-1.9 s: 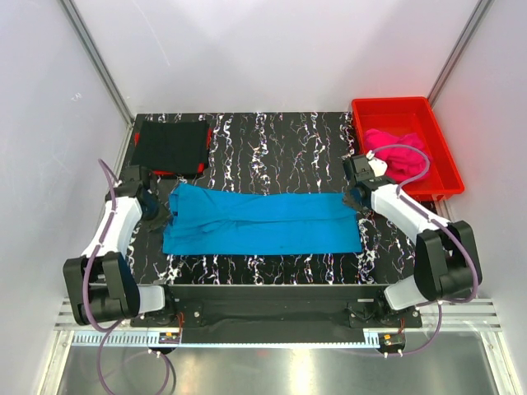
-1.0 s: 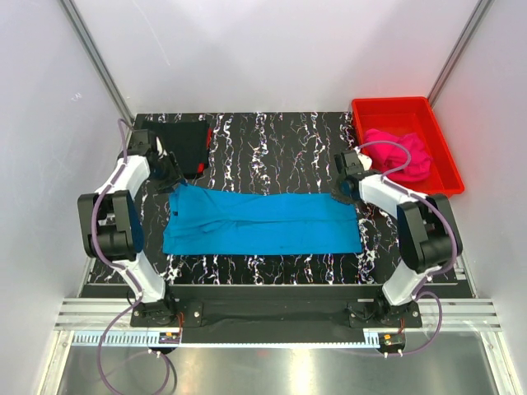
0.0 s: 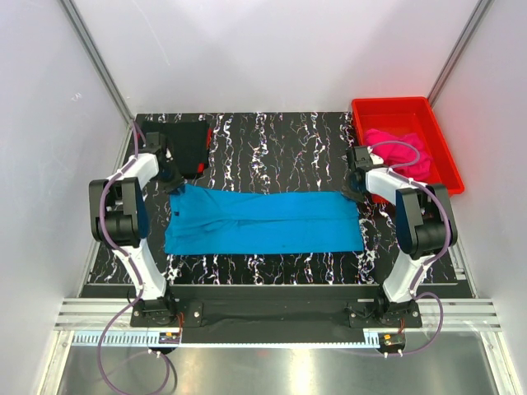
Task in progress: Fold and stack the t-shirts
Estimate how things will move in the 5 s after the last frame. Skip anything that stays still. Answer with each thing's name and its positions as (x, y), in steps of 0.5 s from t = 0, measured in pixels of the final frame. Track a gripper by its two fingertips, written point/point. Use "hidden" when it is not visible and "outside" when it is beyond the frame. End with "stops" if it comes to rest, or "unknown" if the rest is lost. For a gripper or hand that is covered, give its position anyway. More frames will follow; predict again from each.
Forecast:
robot's left gripper: (179, 193)/(182, 191) (167, 193)/(175, 189) (217, 217)/(223, 218) (212, 226)/(218, 228) (211, 222)/(218, 225) (215, 223)/(215, 223) (212, 222)/(218, 225) (215, 223)/(215, 223) (219, 219)/(219, 219) (224, 229)/(224, 229) (223, 229)/(230, 231)
robot's right gripper: (348, 198)/(349, 199) (348, 196)/(351, 197) (350, 177)/(353, 179) stops

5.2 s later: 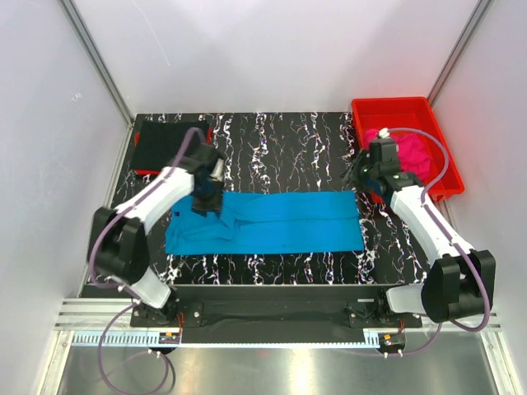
robot's left gripper: (207, 216)/(219, 216) (179, 235)/(186, 232) (184, 235)/(190, 230) (184, 233)/(193, 227) (177, 234)/(186, 227) (181, 236)/(184, 233) (183, 239)/(190, 232) (189, 232)/(191, 230) (183, 230)/(183, 230) (178, 244)/(181, 241) (182, 207)/(192, 199)
robot's right gripper: (340, 177)/(346, 181) (255, 214)/(261, 215) (230, 231)/(236, 232) (227, 235)/(232, 236) (219, 228)/(219, 228) (217, 228)/(217, 228) (217, 227)/(217, 227) (218, 226)/(218, 226) (223, 231)/(223, 231) (228, 240)/(229, 240) (240, 232)/(244, 232)

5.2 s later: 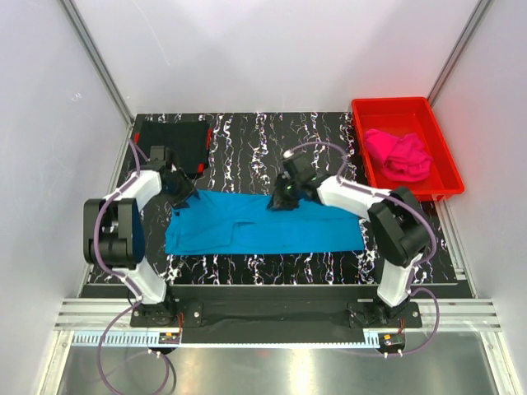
blue t-shirt: (263, 221) (263, 221) (264, 221) (268, 225) (268, 225) (272, 224) (290, 223) (301, 217) (303, 215) (303, 215) (304, 208)
robot's left gripper: (188, 205)/(198, 197) (178, 203)/(187, 196) (174, 208)/(182, 200) (168, 199)/(181, 190) (204, 218)/(216, 212) (211, 211)/(224, 205) (233, 202)/(246, 197) (258, 169)/(269, 163) (243, 150)/(251, 145) (233, 197)/(233, 197) (233, 178)/(233, 178)
robot's right gripper: (269, 208)/(272, 209) (324, 194)/(326, 195) (325, 194)/(327, 195) (332, 202)/(337, 205) (329, 188)/(341, 194) (331, 204)/(339, 208) (350, 218)/(358, 222) (340, 209)/(349, 214) (336, 198)/(343, 202) (335, 199)/(342, 203) (332, 198)/(340, 202)

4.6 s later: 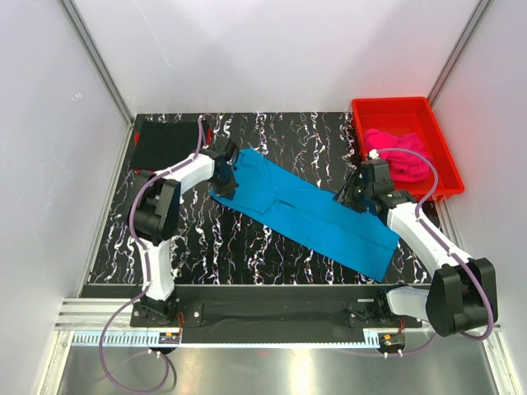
blue t-shirt: (303, 215) (304, 205) (305, 197) (305, 197) (305, 197) (296, 193) (289, 192) (285, 196) (280, 201) stops
robot's left gripper: (231, 197)/(231, 197) (235, 165)/(236, 165) (224, 158)/(233, 154) (239, 181)/(247, 177) (250, 164)/(250, 164) (238, 155)/(242, 151) (236, 180)/(247, 176) (251, 219)/(263, 216) (226, 222)/(241, 220) (232, 253)/(247, 251) (245, 267)/(258, 264)
robot's right gripper: (335, 199)/(342, 202) (328, 196)/(336, 200) (326, 204)/(334, 207) (314, 227)/(321, 228) (306, 233)/(312, 235) (271, 223)/(278, 224) (298, 207)/(304, 209) (322, 231)/(326, 232) (305, 247)/(310, 248) (290, 253)/(302, 255) (321, 264)/(326, 266)

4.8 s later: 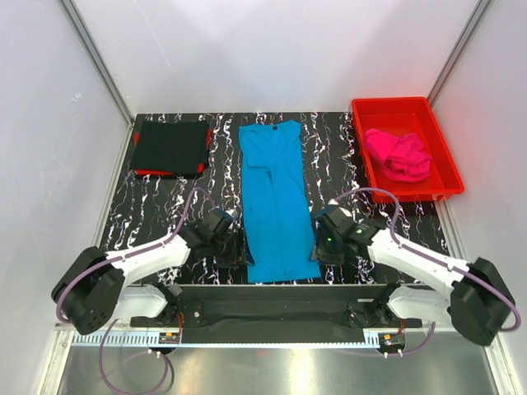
robot's left gripper: (239, 265)/(253, 263) (249, 267)/(257, 265) (246, 267)/(248, 266) (235, 271)/(250, 268) (244, 276)/(252, 274) (244, 279)/(246, 278) (235, 278)/(244, 275) (241, 277)/(252, 272) (248, 277)/(248, 277) stops
robot's right gripper: (310, 259)/(319, 262) (320, 266)/(320, 266) (319, 273)/(319, 273) (317, 271)/(324, 273) (316, 275)/(321, 277) (314, 274)/(320, 277) (317, 274)/(322, 276) (318, 275)/(319, 275) (316, 274)/(316, 274) (319, 274)/(319, 274) (314, 270)/(314, 270)

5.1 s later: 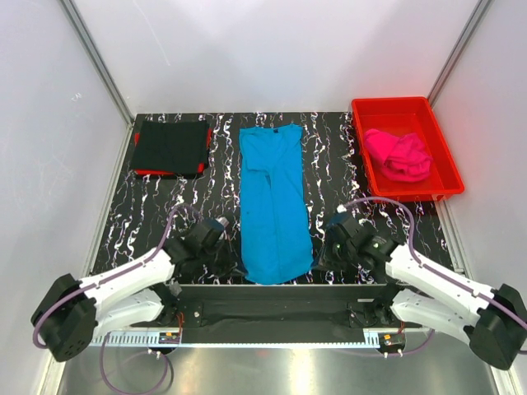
blue t-shirt: (274, 204) (273, 189) (273, 183) (273, 177) stops
robot's left gripper: (247, 272)/(247, 272) (240, 235)/(240, 235) (238, 197)/(238, 197) (240, 179)/(240, 179) (241, 173)/(241, 173) (230, 172)/(235, 169) (240, 193)/(244, 191) (236, 219)/(239, 217) (231, 220)/(241, 215) (234, 225)/(243, 219) (242, 221)/(242, 221)
robot's right gripper: (313, 266)/(313, 266) (308, 230)/(308, 230) (306, 193)/(306, 193) (304, 174)/(304, 174) (303, 171)/(303, 171) (302, 168)/(308, 170) (300, 190)/(302, 191) (301, 208)/(306, 210) (302, 215)/(314, 220) (299, 216)/(309, 222) (305, 219)/(305, 219)

